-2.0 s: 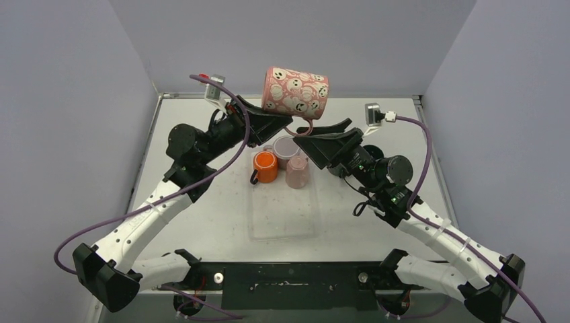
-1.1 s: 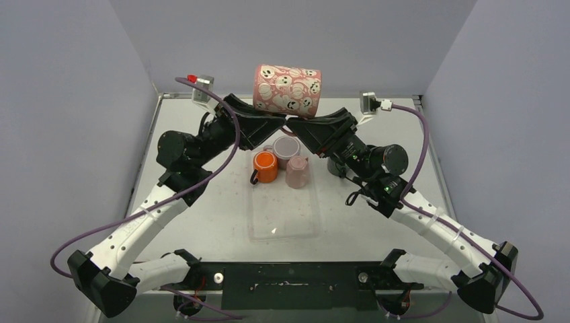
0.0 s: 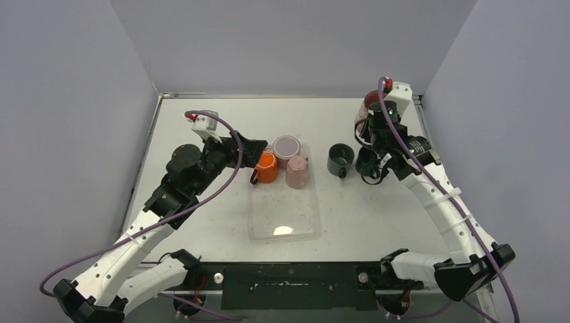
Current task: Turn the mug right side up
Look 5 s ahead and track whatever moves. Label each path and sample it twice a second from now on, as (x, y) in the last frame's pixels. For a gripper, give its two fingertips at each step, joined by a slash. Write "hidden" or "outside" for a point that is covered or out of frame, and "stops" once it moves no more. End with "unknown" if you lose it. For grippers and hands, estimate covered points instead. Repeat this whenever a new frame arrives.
pink ghost-patterned mug: (370, 110) (420, 147) (406, 162) stops
robot's left gripper: (243, 138)/(265, 140) (245, 148)/(268, 151) (248, 155)/(271, 158) (247, 157)/(271, 160) (244, 159)/(268, 162) (238, 163)/(262, 163) (243, 165)/(263, 170) (254, 170)/(265, 173) (257, 172)/(263, 174) (258, 174)/(263, 176) (259, 178)/(261, 179)
robot's right gripper: (369, 124)/(376, 126) (417, 151)/(422, 155) (406, 161)/(411, 164) (402, 169)/(407, 172) (393, 164)/(411, 174) (402, 157)/(425, 173) (380, 152)/(398, 162) (376, 159)/(392, 167) (376, 159)/(392, 168) (375, 162)/(391, 171) (372, 162)/(389, 171)

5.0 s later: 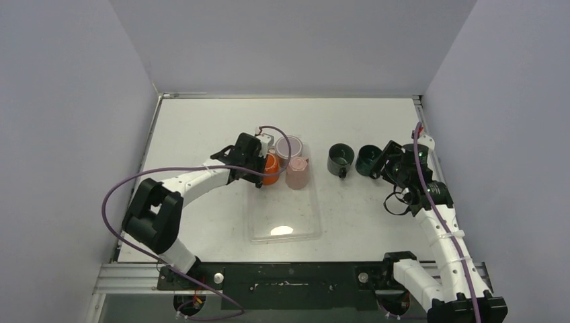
orange mug: (268, 170) (275, 149) (286, 128) (297, 114) (295, 112) (295, 112) (330, 127) (361, 155) (366, 183) (367, 191) (369, 191)
robot's left gripper: (259, 177)/(262, 178) (260, 172)/(263, 173) (280, 135)/(282, 136) (287, 131)/(288, 132) (288, 131)/(288, 131) (286, 128)/(286, 131) (264, 131)/(277, 132) (253, 140)/(271, 139) (250, 153)/(271, 152) (245, 158)/(269, 158) (266, 169)/(291, 174)
robot's right gripper: (373, 162)/(390, 171) (344, 157)/(359, 165) (292, 166)/(301, 163) (282, 151)/(290, 149) (288, 135)/(290, 135) (288, 133)/(290, 132) (324, 133)/(329, 135) (362, 174)/(367, 176) (362, 197)/(367, 199) (364, 200)/(369, 202) (357, 192)/(379, 202)

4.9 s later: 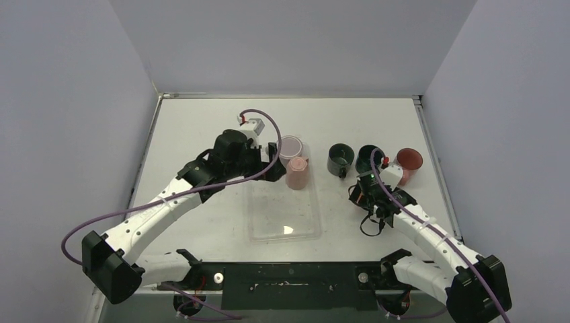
lilac textured mug: (288, 152) (288, 152) (288, 152) (288, 152) (288, 152) (288, 153) (287, 154) (281, 161) (273, 168) (268, 160) (272, 140)
robot's left gripper: (261, 166)/(285, 170) (275, 172)/(298, 177) (258, 139)/(273, 148) (269, 136)/(275, 150) (269, 146)/(272, 158) (273, 151)/(274, 159) (276, 152)/(276, 156) (265, 163)/(266, 167) (261, 175)/(263, 178) (257, 167)/(260, 169) (260, 154)/(263, 156)
robot's right gripper: (357, 196)/(378, 206) (360, 177)/(381, 188) (359, 176)/(380, 186) (356, 172)/(377, 182) (353, 172)/(375, 180) (354, 172)/(375, 180) (355, 172)/(376, 180) (348, 167)/(368, 175) (334, 167)/(353, 173) (298, 172)/(316, 174) (280, 168)/(293, 165)

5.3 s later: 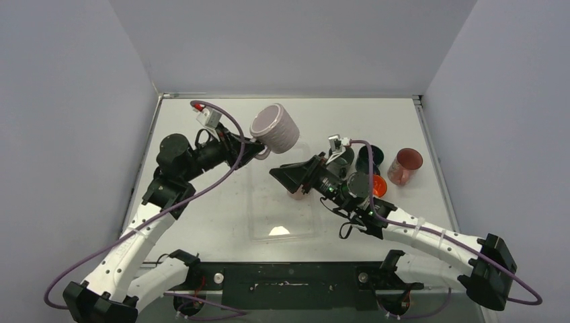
lilac textured mug: (274, 129) (274, 115) (273, 110) (270, 106) (269, 107) (266, 118) (267, 142) (269, 161) (273, 168) (260, 171) (230, 186)
robot's left gripper: (261, 142)/(263, 144) (260, 130)/(262, 132) (259, 126)/(260, 128) (256, 124)/(257, 127) (256, 127)/(256, 130) (257, 138)/(258, 141) (265, 170)/(265, 172) (255, 180)/(256, 181) (249, 179)/(251, 180) (223, 164)/(230, 163) (172, 155)/(185, 148)
robot's right gripper: (270, 170)/(280, 166) (260, 151)/(265, 147) (261, 139)/(263, 137) (251, 137)/(252, 134) (252, 139)/(252, 136) (253, 150)/(254, 146) (262, 180)/(264, 177) (269, 184)/(271, 183) (272, 187)/(276, 186) (262, 186)/(267, 184) (225, 204)/(229, 201)

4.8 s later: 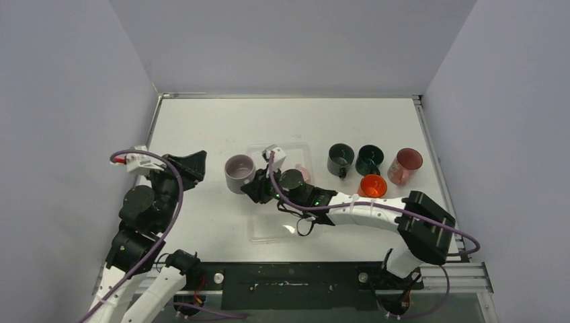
lilac textured mug: (240, 174) (215, 205) stops
plain pink faceted mug: (299, 182) (299, 182) (299, 182) (299, 182) (299, 182) (299, 182) (293, 187) (285, 196) stops
robot's left gripper: (192, 156)/(203, 150) (170, 163)/(185, 155) (173, 162)/(196, 154) (176, 154)/(204, 148) (213, 150)/(240, 150) (226, 162)/(250, 164) (225, 166)/(250, 168) (226, 168)/(251, 171) (245, 169)/(262, 189) (263, 168)/(262, 187) (274, 173)/(270, 189)
robot's right gripper: (242, 187)/(246, 185) (219, 215)/(223, 211) (215, 222)/(227, 209) (222, 203)/(241, 187) (300, 168)/(323, 171) (292, 163)/(314, 166) (279, 175)/(298, 170) (264, 193)/(279, 181) (289, 169)/(311, 161) (310, 166)/(333, 163) (323, 162)/(345, 163)

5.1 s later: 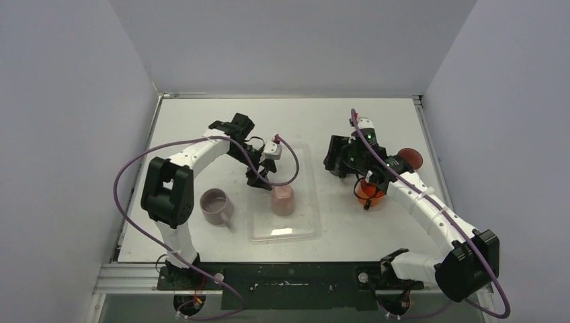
plain pink faceted mug: (282, 199) (285, 199) (289, 200) (292, 200) (294, 198) (292, 196) (290, 187) (298, 146) (301, 106) (299, 97) (295, 96)
robot's left gripper: (276, 172)/(272, 189) (280, 183)/(275, 197) (277, 195)/(276, 201) (283, 189)/(281, 197) (283, 191)/(282, 197) (284, 190)/(283, 193) (277, 191)/(278, 194) (288, 151)/(290, 154) (294, 118)/(295, 121) stops
robot's right gripper: (325, 161)/(347, 163) (332, 161)/(354, 165) (337, 162)/(358, 166) (342, 163)/(363, 167) (344, 163)/(364, 167) (345, 162)/(366, 167) (339, 150)/(360, 154) (338, 133)/(354, 133) (335, 135)/(343, 131) (298, 139)/(302, 125) (300, 122)/(300, 112)

